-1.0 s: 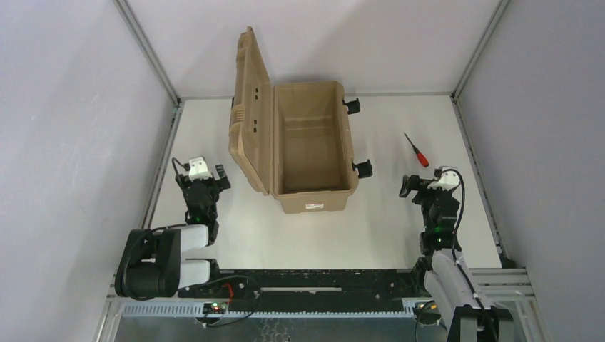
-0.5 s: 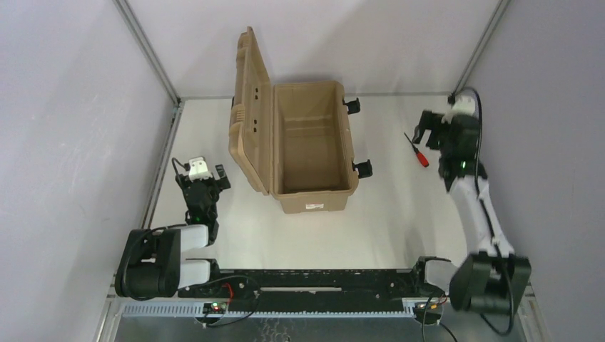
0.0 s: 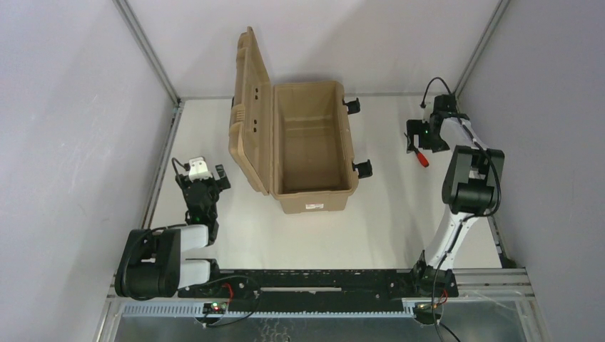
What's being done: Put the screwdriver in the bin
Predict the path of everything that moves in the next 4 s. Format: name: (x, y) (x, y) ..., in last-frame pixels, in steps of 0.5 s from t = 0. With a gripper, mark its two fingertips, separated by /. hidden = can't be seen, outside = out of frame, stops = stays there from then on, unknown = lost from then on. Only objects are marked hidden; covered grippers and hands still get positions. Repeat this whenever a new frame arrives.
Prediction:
red-handled screwdriver: (417, 150) (418, 149) (425, 122) (377, 101) (326, 110) (309, 143) (305, 150) (299, 150) (299, 150)
right gripper: (408, 151)/(423, 150) (415, 158)/(422, 158) (420, 130)/(427, 132) (372, 112)/(379, 115) (322, 119)/(329, 122) (305, 147)/(312, 149) (309, 138)/(322, 139) (353, 113)/(368, 115) (403, 119)/(419, 122)

